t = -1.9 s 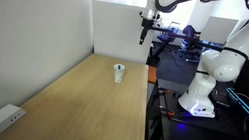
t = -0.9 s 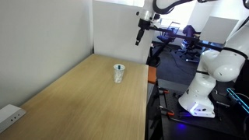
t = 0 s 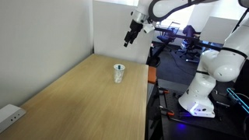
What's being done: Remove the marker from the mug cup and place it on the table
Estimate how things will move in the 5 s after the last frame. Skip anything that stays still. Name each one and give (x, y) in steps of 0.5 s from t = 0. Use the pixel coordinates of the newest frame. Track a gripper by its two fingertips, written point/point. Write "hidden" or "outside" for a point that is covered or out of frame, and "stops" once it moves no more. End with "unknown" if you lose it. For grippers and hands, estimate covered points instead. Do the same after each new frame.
gripper: (130, 43)/(125, 46) (128, 44)/(120, 47) (126, 44)/(117, 46) (125, 43)/(115, 44) (124, 44)/(113, 44) (122, 47)/(111, 46) (119, 50)/(108, 48) (119, 50)/(107, 48) (119, 50)/(107, 48) (120, 50)/(108, 48) (121, 56)/(110, 53)

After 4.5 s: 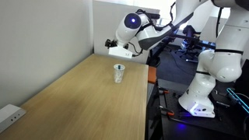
gripper: (120, 50)/(108, 48) (121, 56)/(110, 53) (123, 57)/(111, 54) (121, 58)/(114, 56) (120, 60)/(116, 59) (121, 63)/(115, 62) (120, 65)/(115, 64) (121, 66)/(116, 64) (122, 66)/(117, 65) stops

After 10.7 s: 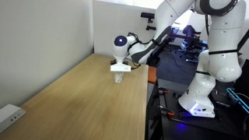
green marker: hidden hidden hidden hidden hidden hidden hidden (121, 61) hidden (114, 57) (111, 59)
gripper: (121, 68)/(117, 68) (119, 68)/(117, 68) (119, 69)/(117, 69) (119, 69)/(117, 69) (119, 67)/(117, 67) (120, 65)/(119, 65) (122, 61)/(121, 61) (123, 56)/(121, 56) (121, 54)/(120, 54) (118, 52)/(116, 52) (112, 51)/(110, 51)

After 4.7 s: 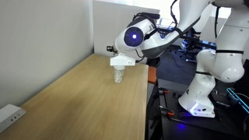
green marker: (114, 57) (108, 60) (102, 64) (94, 70) (88, 77) (86, 83) (88, 88) (89, 94) (90, 98) (91, 101) (91, 104)
gripper: (115, 51)/(113, 51) (110, 53)/(108, 53) (103, 59)/(102, 59) (95, 64)/(93, 65) (89, 70)/(87, 71) (87, 75)/(85, 76) (86, 81)/(84, 82) (89, 84)/(87, 85) (88, 88)/(86, 89) (87, 92)/(85, 93) (89, 93)/(87, 95)

